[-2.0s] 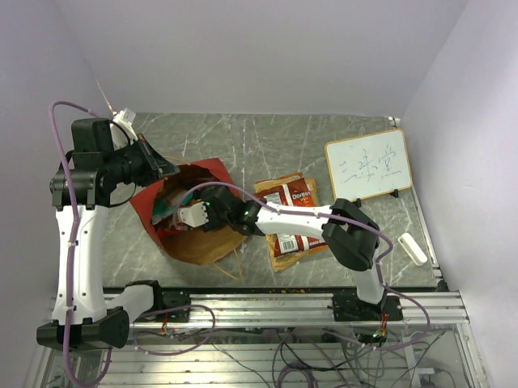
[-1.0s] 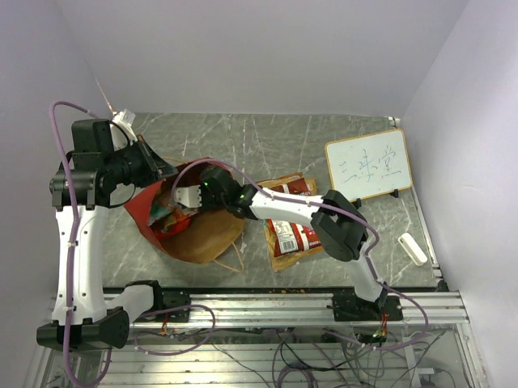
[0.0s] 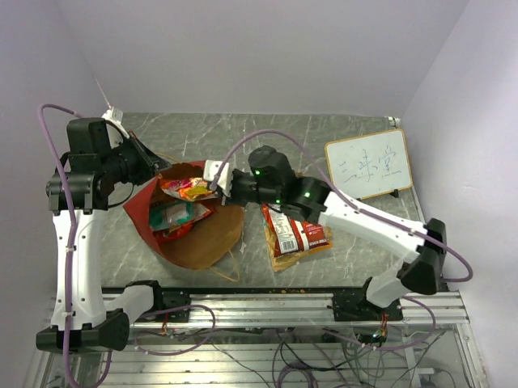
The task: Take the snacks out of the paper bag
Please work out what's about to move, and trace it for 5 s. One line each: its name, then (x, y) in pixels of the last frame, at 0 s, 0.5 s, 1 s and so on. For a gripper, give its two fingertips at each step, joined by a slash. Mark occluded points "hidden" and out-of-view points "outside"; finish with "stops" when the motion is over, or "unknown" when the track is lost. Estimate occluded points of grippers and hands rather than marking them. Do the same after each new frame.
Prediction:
Fox's fruit candy bag: (189, 189) (239, 182) (284, 179) (285, 188) (283, 192) (283, 192) (284, 192) (284, 193) hidden (284, 193) (284, 193)
robot's right gripper: (212, 190)/(212, 189) (259, 191)/(259, 189) (294, 192)/(296, 192) (290, 191)/(291, 191) (274, 196)/(276, 195) (279, 194)/(280, 194) (260, 196)/(284, 191) (262, 198)/(290, 185) (209, 222)/(222, 191) (205, 231)/(202, 201) (198, 218)/(196, 203)

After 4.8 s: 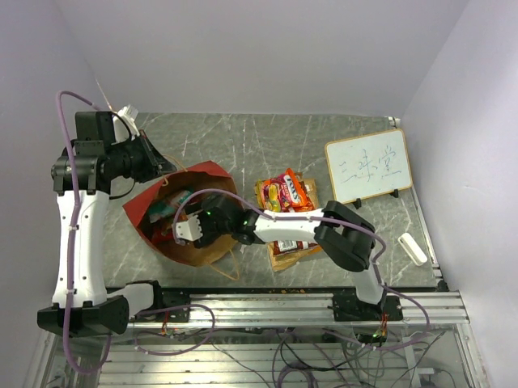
orange snack packet: (185, 217) (183, 217) (183, 210) (222, 196) (268, 209) (290, 222) (292, 224) (293, 227) stops
teal snack packet: (170, 206) hidden (174, 219) stops
robot's left gripper: (176, 168)/(176, 168) (177, 170)/(177, 170) (178, 166)/(178, 166) (178, 161)/(178, 161) (180, 166)/(180, 166) (182, 170)/(182, 170) (182, 171)/(182, 171) (183, 173)/(183, 173) (182, 175)/(182, 175) (181, 178)/(181, 178) (181, 179)/(181, 179)
robot's right gripper: (200, 226)/(196, 206) (194, 209)/(193, 205) (199, 205)/(199, 205) (239, 189)/(239, 188) (300, 202)/(300, 202) (303, 211)/(304, 211) (303, 222)/(303, 221) (308, 242)/(308, 233) (305, 245)/(305, 224) (234, 241)/(231, 217) (192, 242)/(184, 221)

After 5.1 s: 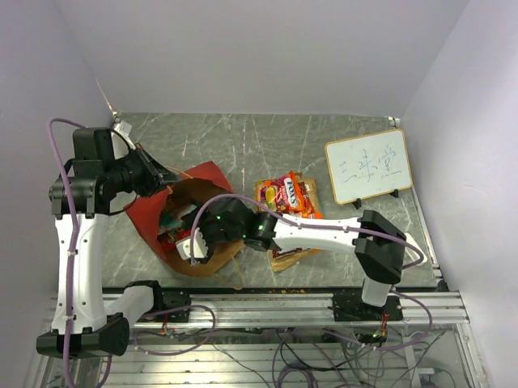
teal snack packet: (177, 218) (176, 220) hidden hidden (202, 210) (255, 197) (277, 191) (287, 193) (289, 203) (292, 212) (294, 213)
small red snack packet: (176, 238) (176, 240) (180, 241) (182, 240) (180, 229) (181, 224) stops
robot's right gripper: (191, 239)/(182, 219) (190, 228)/(179, 211) (188, 220)/(181, 208) (192, 216)/(190, 214) (216, 210)/(216, 207) (281, 194)/(282, 191) (295, 190)/(295, 187) (296, 194)/(296, 192) (300, 223)/(300, 202) (281, 227)/(283, 200) (220, 243)/(212, 217)

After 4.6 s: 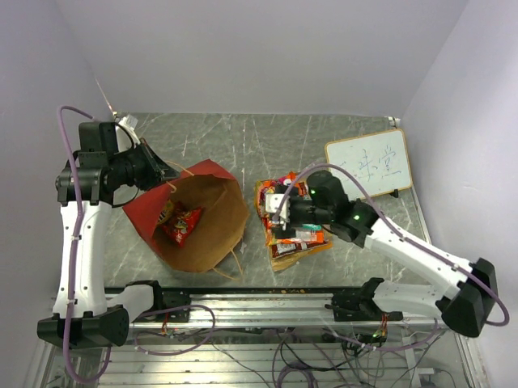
red paper bag: (189, 216) (187, 217) (186, 218) (184, 219) (182, 221) (180, 223) (180, 223) (180, 223) (180, 223) stops
small red snack packet: (181, 224) (180, 226) (179, 227) (179, 227) (180, 227) (192, 256) (190, 248) (190, 249) (191, 247) (192, 245) (199, 231)
robot's left gripper: (180, 174)/(180, 174) (179, 177)/(179, 177) (178, 185)/(178, 185) (177, 190)/(177, 190) (176, 191)/(176, 191) (177, 185)/(177, 185) (179, 181)/(179, 181) (182, 176)/(182, 176) (184, 176)/(184, 176) (186, 178)/(186, 178) (185, 173)/(185, 173)
robot's right gripper: (268, 226)/(268, 199) (207, 247)/(197, 222) (192, 246)/(176, 228) (181, 239)/(174, 231) (181, 232)/(180, 231) (194, 231)/(194, 230) (199, 260)/(190, 241) (199, 268)/(184, 252) (198, 265)/(187, 252) (193, 253)/(192, 252) (198, 241)/(198, 241)

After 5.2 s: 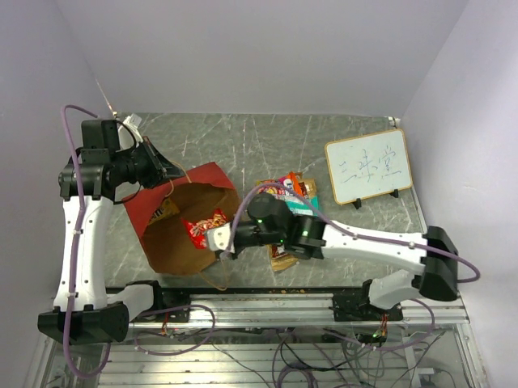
small red snack packet: (205, 229) (264, 185) (285, 182) (287, 191) (290, 193) stops
robot's left gripper: (184, 173)/(184, 173) (184, 168)/(184, 168) (185, 163)/(185, 163) (186, 169)/(186, 169) (186, 172)/(186, 172) (185, 167)/(185, 167) (186, 166)/(186, 166) (189, 177)/(189, 177) (189, 187)/(189, 187) (187, 201)/(187, 201) (182, 195)/(182, 195)
robot's right gripper: (204, 237)/(204, 236) (260, 190)/(260, 189) (279, 185)/(279, 184) (279, 203)/(279, 199) (280, 210)/(285, 190) (207, 243)/(202, 220) (179, 243)/(174, 223) (172, 233)/(167, 213) (163, 230)/(157, 212) (161, 217)/(160, 211) (179, 219)/(178, 216)

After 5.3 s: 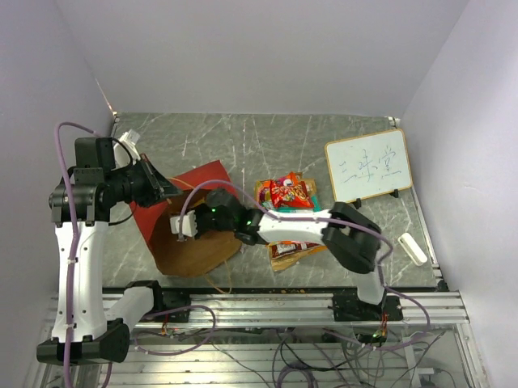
red paper bag: (186, 219) (190, 219) (209, 200) (205, 198) (185, 199) (172, 204) stops
yellow M&M's packet: (182, 215) (230, 200) (290, 173) (290, 194) (291, 204) (291, 207) stops
robot's left gripper: (182, 190)/(182, 190) (186, 164)/(186, 164) (186, 140)/(186, 140) (160, 183)/(160, 183) (132, 196)/(132, 196) (116, 218)/(116, 218) (98, 211)/(111, 200) (82, 210)/(111, 184) (71, 148)/(108, 130) (140, 109)/(176, 114) (131, 101)/(167, 98)
robot's right gripper: (183, 217)/(182, 213) (224, 203)/(224, 199) (289, 179)/(290, 175) (289, 197)/(289, 194) (286, 208)/(286, 204) (286, 211)/(286, 208) (286, 215)/(286, 205) (286, 219)/(286, 195) (288, 162)/(316, 141) (380, 150)/(416, 156) (378, 147)/(418, 155)

